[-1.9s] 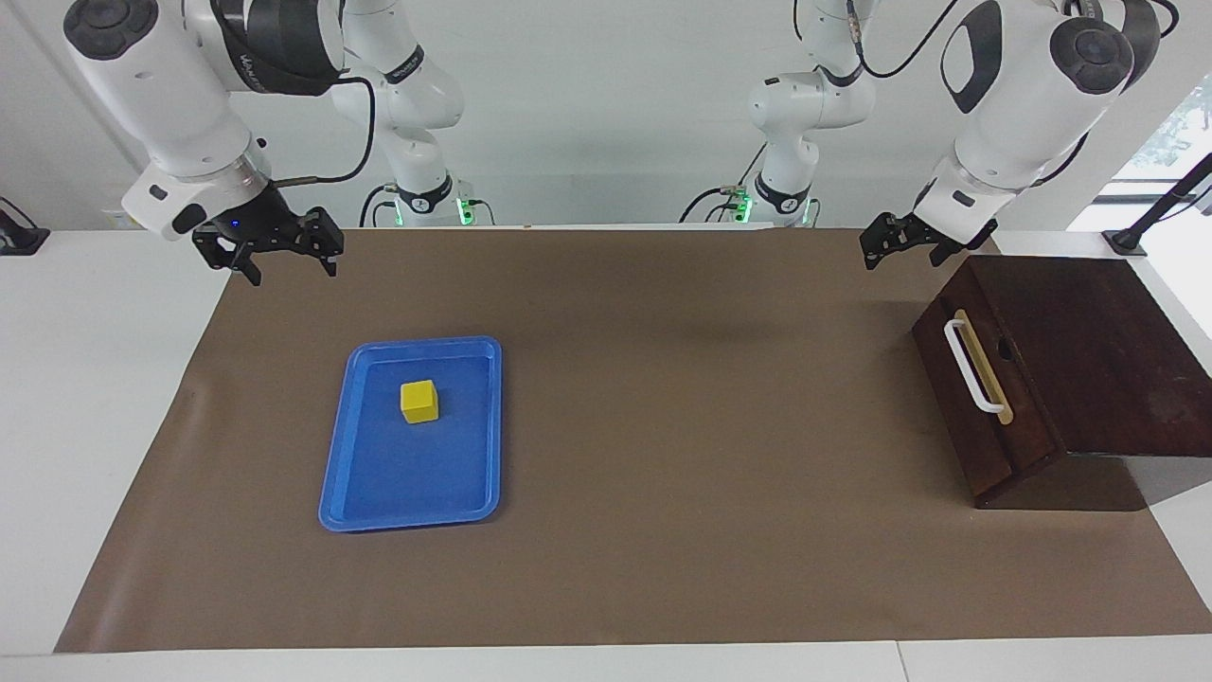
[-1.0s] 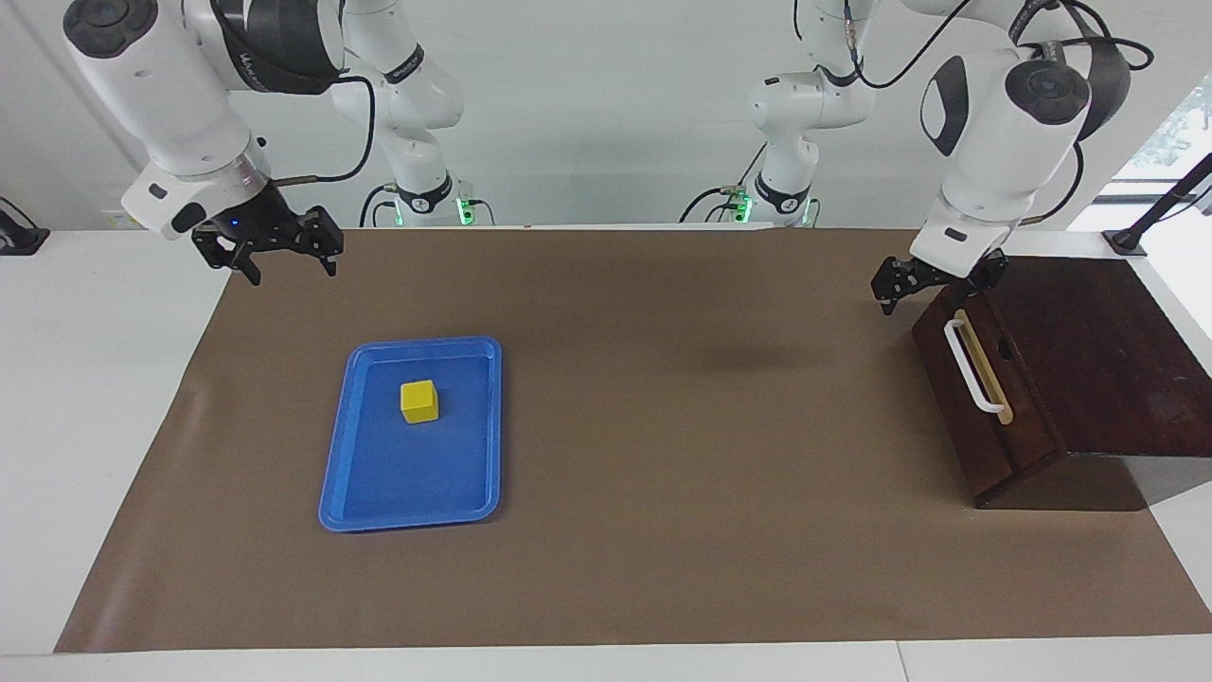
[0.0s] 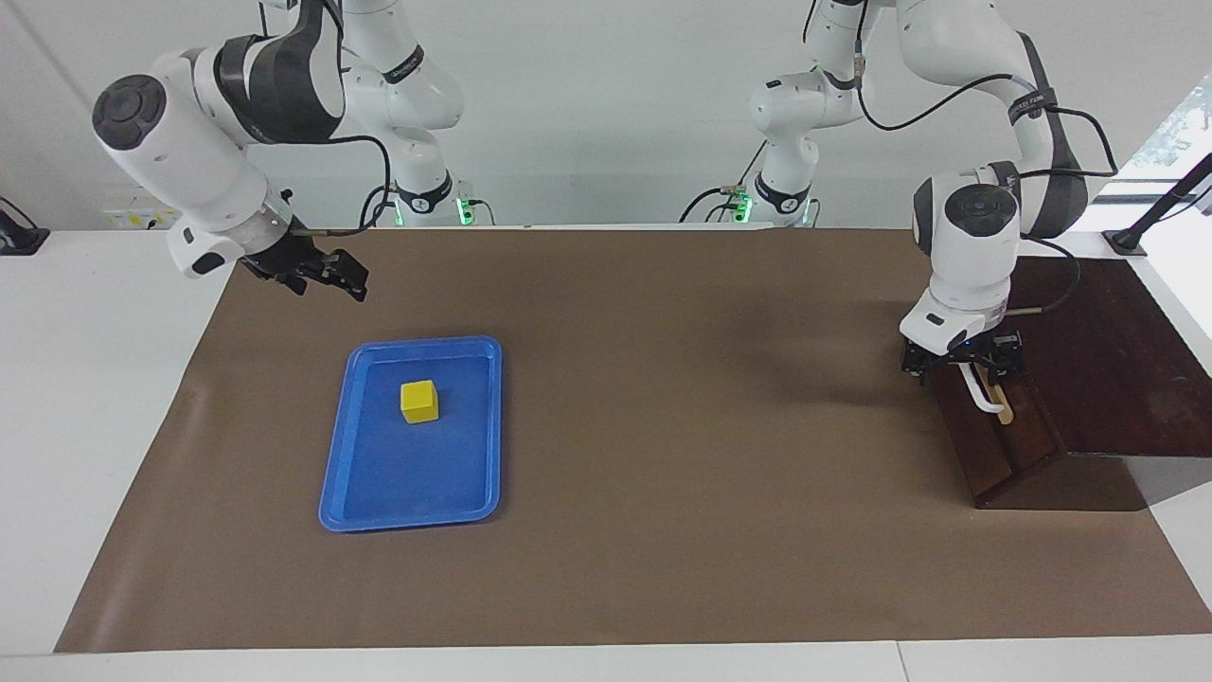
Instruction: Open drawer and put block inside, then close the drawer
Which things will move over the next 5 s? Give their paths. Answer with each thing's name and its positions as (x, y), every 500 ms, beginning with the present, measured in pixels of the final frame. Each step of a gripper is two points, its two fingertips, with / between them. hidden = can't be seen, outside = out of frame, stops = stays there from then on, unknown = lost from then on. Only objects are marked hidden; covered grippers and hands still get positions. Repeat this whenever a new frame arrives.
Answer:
yellow block: (419, 400) (419, 400) (419, 400) (419, 400) (419, 400) (419, 400) (418, 398) (441, 391) (519, 379) (625, 365) (643, 358)
wooden drawer with white handle: (1049, 373) (1034, 373) (976, 373) (960, 373) stops
robot's left gripper: (925, 382)/(990, 380) (898, 389)/(960, 386) (824, 386)/(881, 382) (829, 366)/(889, 357) (803, 324)/(846, 292) (768, 325)/(775, 280) (759, 334)/(757, 288) (763, 340)/(758, 294) (762, 349)/(753, 303) (719, 360)/(703, 314) (671, 379)/(655, 334)
robot's right gripper: (307, 291)/(362, 297) (374, 331)/(398, 362) (389, 349)/(401, 388) (394, 368)/(404, 408) (406, 374)/(415, 416) (409, 376)/(416, 417) (415, 386)/(419, 410) (416, 387)/(419, 414) (508, 367)/(514, 397) (615, 355)/(621, 384) (634, 348)/(642, 377)

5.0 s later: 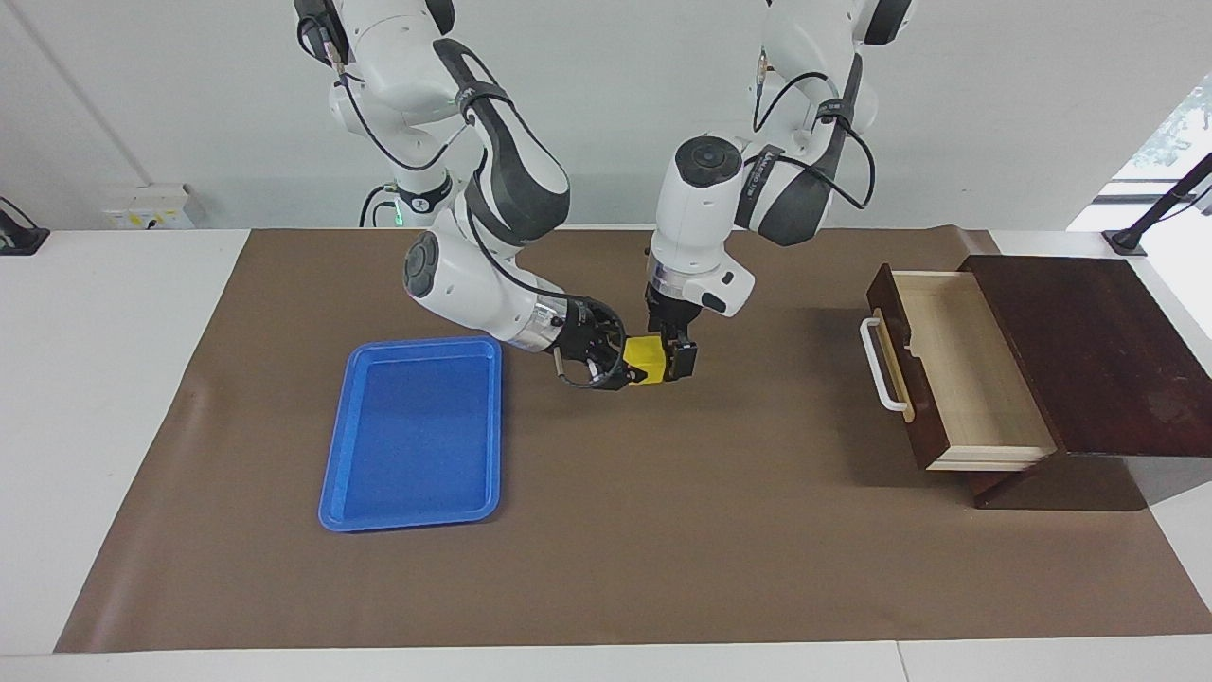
yellow block: (644, 358) (644, 358) (650, 358) (663, 356) (810, 325) (931, 306) (961, 322) (941, 341) (939, 343) (953, 343) hidden
wooden drawer with white handle: (960, 373) (960, 373) (960, 373) (960, 373) (960, 373) (960, 373) (960, 373) (960, 373) (960, 373) (973, 373) (1046, 373)
robot's left gripper: (671, 380)/(655, 334) (667, 383)/(651, 341) (665, 381)/(654, 354) (676, 382)/(665, 355) (825, 352)/(818, 321) (947, 333)/(939, 303) (979, 345)/(967, 318) (959, 359)/(943, 323) (878, 360)/(863, 312) (921, 370)/(905, 323) (999, 364)/(984, 319)
robot's right gripper: (635, 348)/(642, 376) (638, 346)/(645, 374) (637, 346)/(645, 374) (627, 338)/(638, 386) (598, 348)/(604, 400) (478, 334)/(501, 376) (359, 309)/(411, 321) (279, 263)/(348, 259) (244, 270)/(316, 260) stops

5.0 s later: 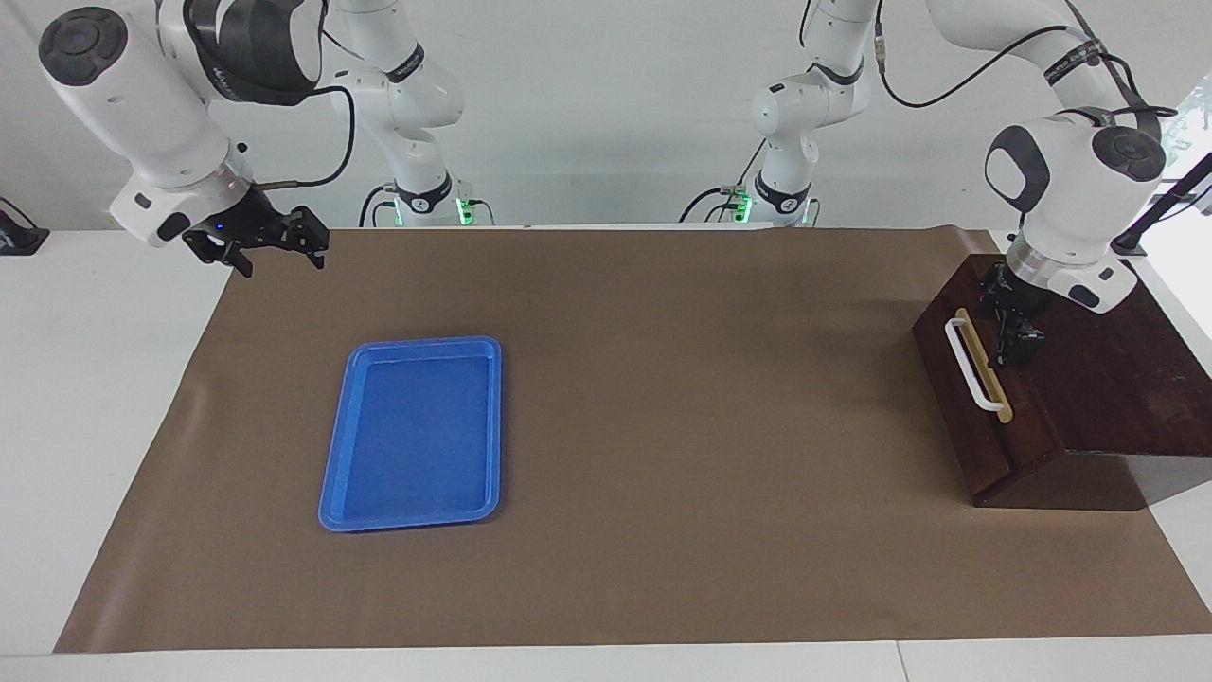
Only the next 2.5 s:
robot's left gripper: (998, 364)/(984, 319) (963, 358)/(963, 314) (886, 309)/(933, 284) (861, 288)/(917, 278) (856, 282)/(915, 274) (860, 274)/(921, 269)

